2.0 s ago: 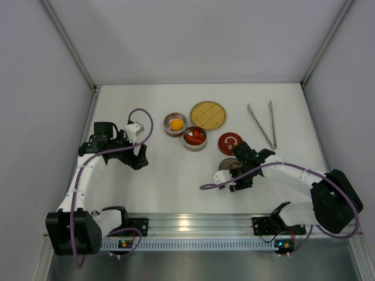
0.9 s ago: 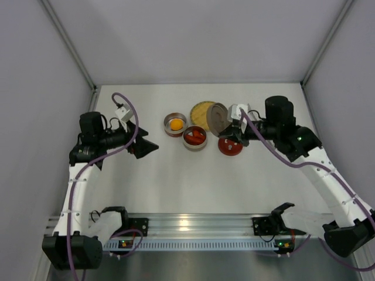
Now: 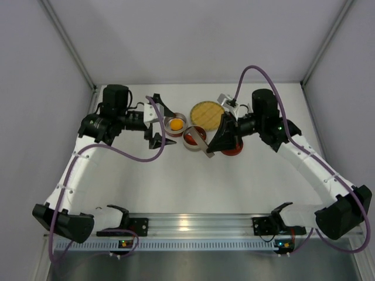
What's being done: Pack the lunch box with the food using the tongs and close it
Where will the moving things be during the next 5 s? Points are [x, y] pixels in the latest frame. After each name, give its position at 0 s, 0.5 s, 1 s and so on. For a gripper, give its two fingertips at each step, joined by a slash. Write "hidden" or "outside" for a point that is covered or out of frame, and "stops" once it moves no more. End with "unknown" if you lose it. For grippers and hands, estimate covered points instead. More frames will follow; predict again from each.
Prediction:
brown round lid: [202, 143] [199, 151] [198, 160] [181, 137] [180, 133] [182, 143] [185, 146] [186, 146] [187, 145] [188, 147] [188, 149]
robot's left gripper: [176, 116]/[176, 141] [200, 134]/[193, 157] [199, 155]/[197, 160] [182, 134]/[184, 138] [178, 133]/[180, 130] [175, 139]/[177, 136] [180, 141]/[181, 138] [182, 143]/[182, 139] [181, 140]/[182, 137] [182, 144]/[183, 141] [183, 145]/[183, 142]
robot's right gripper: [206, 150]/[206, 150] [203, 156]/[202, 156] [204, 158]/[203, 158] [224, 122]/[228, 109] [214, 132]/[225, 111] [202, 138]/[213, 118] [191, 148]/[199, 126] [186, 155]/[191, 131] [189, 147]/[197, 124] [194, 126]/[208, 105] [208, 129]/[216, 109]

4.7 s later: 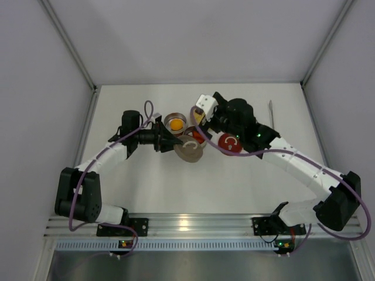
brown round lid: [188, 149] [188, 149] [189, 151] [189, 154] [190, 154] [192, 148] [195, 137] [195, 136] [196, 139] [204, 155] [213, 172]
beige container with red food: [195, 138] [195, 138] [195, 138] [195, 138] [195, 138] [195, 138] [195, 138] [195, 138] [196, 141] [204, 157] [213, 173]
robot's left gripper: [182, 146]/[183, 142] [183, 144]/[183, 141] [184, 147]/[184, 144] [184, 151]/[184, 148] [183, 151]/[184, 148] [168, 144]/[171, 131] [128, 128]/[132, 118] [132, 138]/[135, 134] [132, 136]/[135, 134] [130, 134]/[135, 135] [128, 138]/[138, 143]
robot's right gripper: [197, 125]/[210, 104] [205, 143]/[208, 122] [195, 155]/[196, 136] [190, 158]/[189, 146] [189, 155]/[189, 152] [192, 139]/[192, 138] [197, 140]/[197, 140] [194, 133]/[194, 133] [195, 135]/[194, 135] [204, 153]/[204, 153] [214, 171]/[213, 171]

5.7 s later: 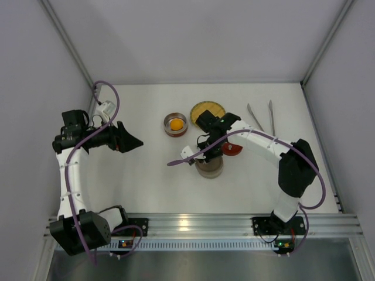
brown round lid: [209, 164] [210, 164] [210, 164] [210, 164] [209, 167] [211, 173] [212, 179] [214, 184] stops
beige container with red food: [209, 166] [210, 166] [210, 166] [210, 166] [209, 169] [210, 174] [212, 180] [213, 186] stops
robot's right gripper: [208, 161]/[208, 160] [210, 160]/[209, 159] [210, 162]/[210, 161] [210, 162]/[209, 161] [207, 163]/[208, 163] [203, 170]/[204, 170] [209, 177]/[209, 176] [212, 188]/[215, 180] [213, 184]/[215, 174] [218, 170]/[218, 169] [215, 181]/[217, 173]

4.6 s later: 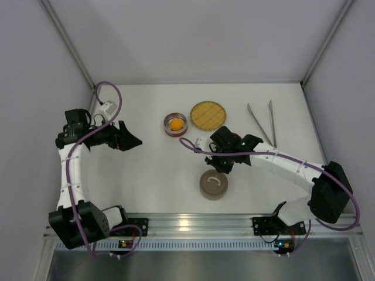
red round lid: [230, 144] [230, 144] [230, 144] [230, 144] [230, 144] [226, 150] [219, 157] [216, 159] [216, 159] [216, 159] [213, 158]
robot's left gripper: [130, 137]/[142, 141] [131, 138]/[142, 142] [131, 140]/[142, 144] [138, 144]/[148, 150] [155, 149]/[167, 156] [186, 144]/[196, 149] [194, 146]/[203, 149] [202, 150]/[208, 152] [208, 151]/[209, 152] [206, 152]/[207, 152] [205, 148]/[206, 148]
robot's right gripper: [218, 171]/[219, 170] [214, 186]/[216, 178] [214, 185]/[217, 172] [238, 139]/[244, 135] [241, 137]/[246, 135] [237, 145]/[241, 144] [226, 158]/[230, 157] [225, 158]/[230, 157] [224, 157]/[230, 156] [223, 154]/[231, 153] [219, 155]/[224, 154]

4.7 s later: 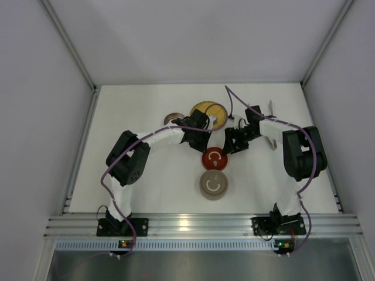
red round lid: [214, 159] [213, 158] [210, 159] [207, 160] [207, 160] [208, 160] [211, 161] [213, 162] stops
robot's left gripper: [205, 151]/[206, 152] [204, 148]/[205, 148] [207, 144]/[207, 144] [205, 144]/[206, 145] [194, 149]/[199, 153] [199, 152]/[200, 153] [202, 151]/[202, 152] [203, 150]/[203, 150] [203, 147]/[208, 150] [208, 152]/[210, 154] [208, 153]/[209, 154]
robot's right gripper: [223, 154]/[230, 153] [219, 157]/[222, 156] [221, 166]/[222, 166] [222, 164]/[222, 164] [224, 160]/[226, 160] [221, 155]/[227, 155] [220, 153]/[225, 154] [219, 152]/[222, 154] stops

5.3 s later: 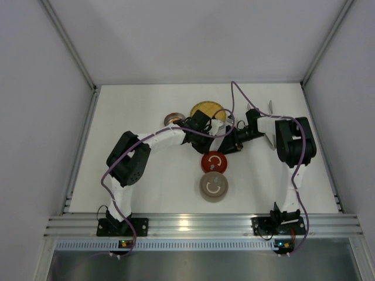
red round lid: [214, 163] [214, 163] [214, 165] [215, 155] [214, 139] [203, 150] [200, 152] [200, 152] [202, 149] [203, 144] [198, 145]
robot's left gripper: [207, 152]/[208, 153] [208, 150]/[209, 150] [207, 152]/[207, 153] [194, 124]/[205, 134] [197, 136]/[197, 154] [202, 140]/[198, 162] [203, 139]/[200, 160] [203, 141]/[200, 158] [205, 149]/[203, 158] [200, 143]/[198, 162] [199, 142]/[197, 158]
robot's right gripper: [218, 152]/[222, 154] [219, 154]/[220, 156] [220, 160]/[220, 161] [224, 145]/[225, 145] [219, 131]/[221, 130] [207, 140]/[209, 139] [205, 141]/[206, 139] [205, 140]/[207, 139] [207, 138]/[209, 136] [208, 136]/[209, 134] [201, 137]/[202, 136]

